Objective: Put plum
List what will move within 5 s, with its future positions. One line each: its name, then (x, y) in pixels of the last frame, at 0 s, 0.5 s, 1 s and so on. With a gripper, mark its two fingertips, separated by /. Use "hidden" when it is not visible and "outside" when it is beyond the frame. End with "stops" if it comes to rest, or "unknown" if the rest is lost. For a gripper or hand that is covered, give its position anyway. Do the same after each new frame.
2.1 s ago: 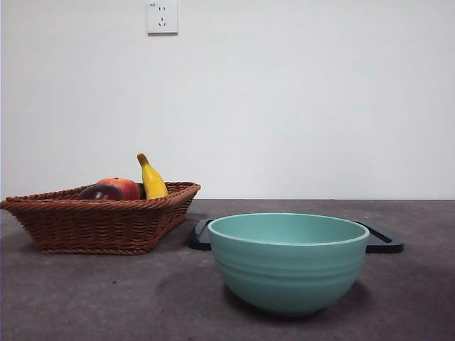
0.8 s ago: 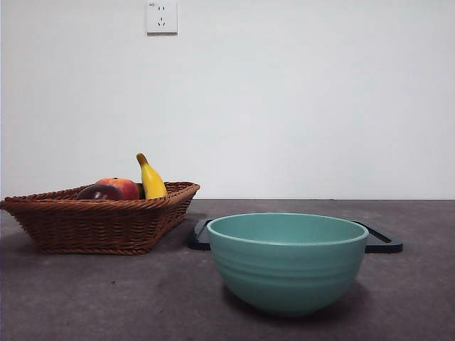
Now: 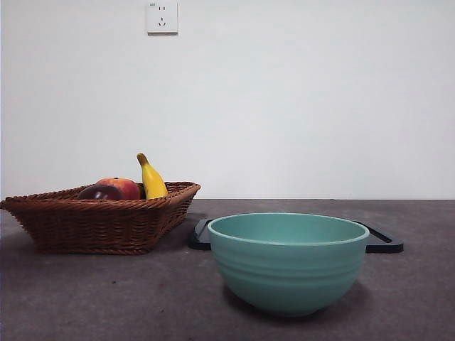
dark purple plum: (100, 206) (100, 206) (100, 206) (100, 206) (100, 206) (100, 206) (99, 206) (112, 159) (196, 108) (268, 160) (290, 237)
left gripper: outside outside outside (20, 87)/(70, 55) (58, 133)/(109, 118) (74, 180)/(124, 172) (77, 207)/(121, 202) (92, 163)/(132, 157) (169, 117)/(220, 97) (239, 166)/(296, 157) (263, 234)/(319, 245)

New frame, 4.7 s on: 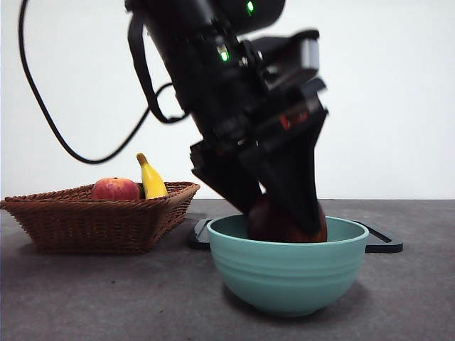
dark purple plum: (287, 226) (293, 247) (292, 248) (292, 249) (292, 249) (292, 249) (292, 249) (292, 249) (281, 201) (284, 163) (287, 187)
teal ribbed bowl: (288, 264) (288, 264) (288, 264) (288, 264) (288, 264) (288, 264) (288, 264) (288, 264) (276, 214) (279, 172) (282, 196)
left gripper: (259, 226)/(316, 234) (266, 240)/(322, 252) (253, 160)/(304, 154) (193, 66)/(235, 50) (100, 49)/(116, 41) (75, 75)/(77, 71) stops
right gripper: outside outside outside outside outside (420, 58)/(454, 78) (366, 143)/(407, 159) (327, 227)/(355, 229) (315, 195)/(329, 195) (313, 161)/(322, 163) (313, 185)/(320, 188)

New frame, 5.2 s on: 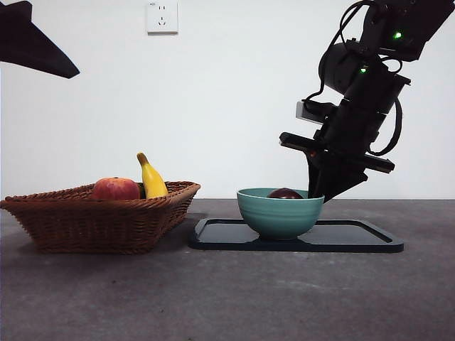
left gripper: (75, 76)/(77, 72) (75, 76)/(77, 72) (75, 76)/(77, 72) (75, 76)/(77, 72) (81, 73)/(85, 60) (125, 58)/(143, 5) (205, 70)/(243, 33) (251, 136)/(295, 116) (261, 189)/(306, 179) (263, 201)/(307, 196) (263, 206)/(304, 203)
right gripper: (311, 202)/(318, 205) (319, 103)/(340, 110) (368, 22)/(394, 37) (433, 12)/(454, 36) outside outside outside outside outside outside outside

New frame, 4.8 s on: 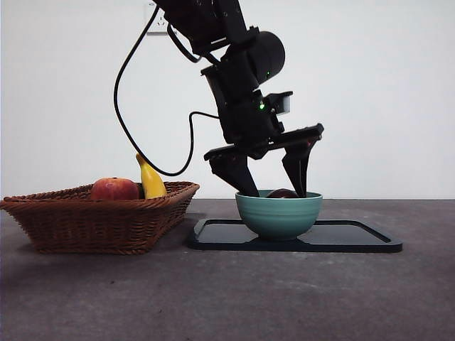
dark purple plum: (284, 206) (284, 206) (281, 123) hidden (109, 30) (100, 117) (100, 189) (106, 205) (109, 205) stops
left gripper: (260, 203)/(305, 201) (266, 209)/(304, 206) (264, 127)/(301, 117) outside (87, 29)/(135, 23) (82, 114)/(124, 113) (84, 187)/(122, 189) (84, 204)/(125, 205) (77, 170)/(125, 167) (72, 84)/(107, 61) (60, 50)/(70, 0)

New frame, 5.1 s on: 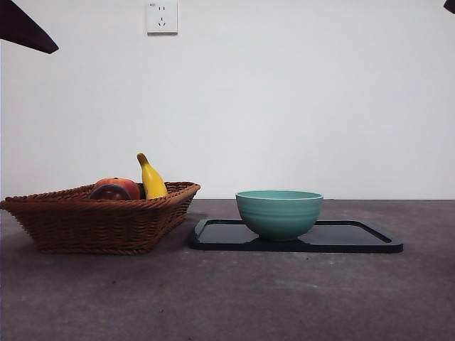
teal ribbed bowl: (279, 215) (279, 215) (279, 215) (279, 215) (278, 213) (289, 147) (292, 111) (280, 194) (281, 250) (285, 259) (287, 261)
right gripper: (446, 9)/(454, 41) (397, 33)/(431, 60) (325, 110)/(361, 121) (304, 183)/(336, 190) (308, 200)/(319, 203) (322, 137)/(331, 139) (331, 93)/(343, 96) (321, 171)/(333, 172) (321, 226)/(334, 225) (318, 236)/(345, 233) (324, 168)/(358, 170)

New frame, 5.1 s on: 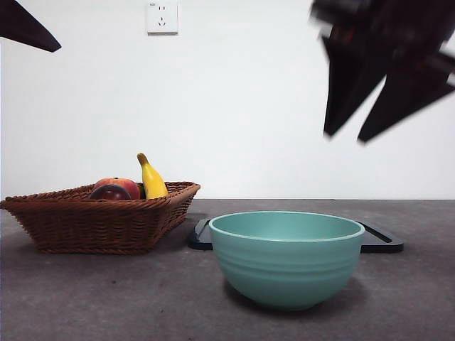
left gripper: (58, 50)/(65, 0) (53, 52)/(61, 0) (54, 51)/(61, 0) (60, 29)/(67, 5) (63, 19)/(68, 9) (63, 18)/(68, 10) outside outside outside outside outside
right gripper: (328, 136)/(361, 141) (421, 31)/(454, 60) (442, 29)/(454, 59) (431, 12)/(441, 27) (427, 7)/(436, 15) stops

